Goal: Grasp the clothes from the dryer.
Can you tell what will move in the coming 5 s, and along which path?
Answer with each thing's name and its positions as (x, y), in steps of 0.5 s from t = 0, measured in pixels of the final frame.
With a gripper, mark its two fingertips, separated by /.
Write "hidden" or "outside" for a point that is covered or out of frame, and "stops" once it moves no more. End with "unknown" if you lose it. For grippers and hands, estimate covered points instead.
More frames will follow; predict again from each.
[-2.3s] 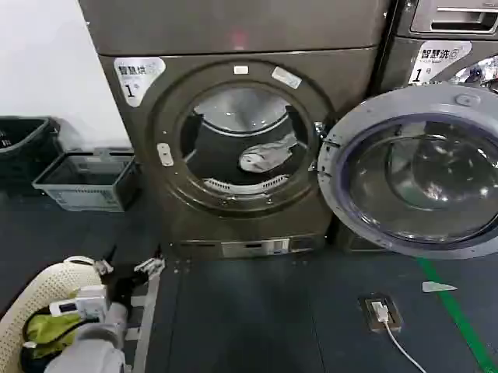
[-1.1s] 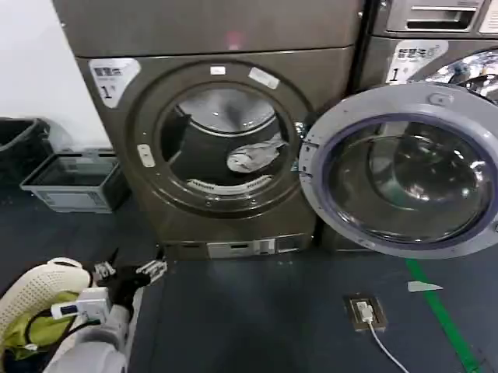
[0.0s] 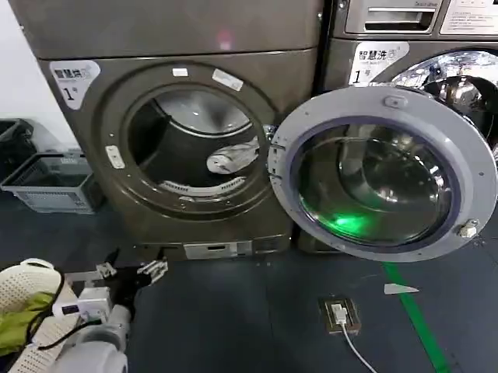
grey cloth: (233, 157) (221, 158) (221, 158) (222, 163) (221, 169) (218, 176) (217, 184) (215, 192) (213, 200) (211, 210) (208, 223)

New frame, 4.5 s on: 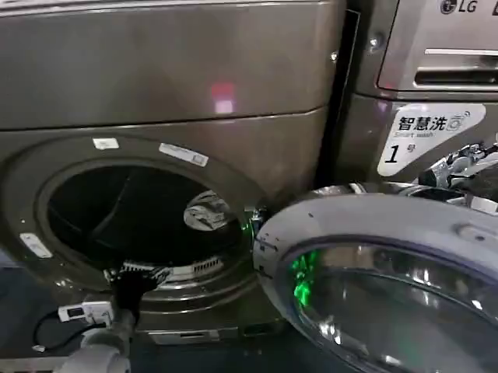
grey cloth: (211, 210) (208, 223) (206, 230) (205, 232) (205, 232) (205, 232) (205, 232) (205, 232) (204, 232) (202, 232) (200, 232)
robot's left gripper: (135, 266)/(169, 265) (138, 261)/(170, 260) (156, 237)/(185, 237) (168, 221)/(193, 221) (174, 208)/(197, 210) (198, 195)/(212, 210) (210, 204)/(216, 225) (205, 214)/(207, 235) (211, 223)/(214, 243) (211, 238)/(215, 257) (212, 253)/(212, 253)

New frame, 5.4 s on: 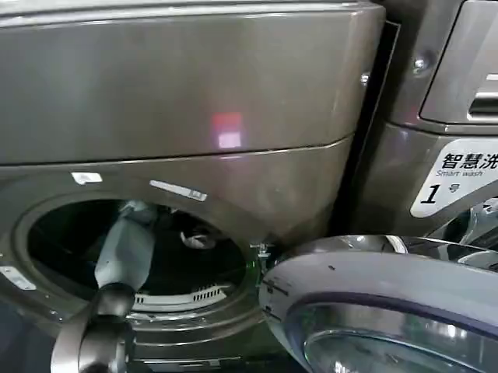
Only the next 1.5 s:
robot's left gripper: (211, 248)/(211, 248) (210, 222)/(210, 222) (202, 176)/(202, 176) (175, 173)/(175, 173)

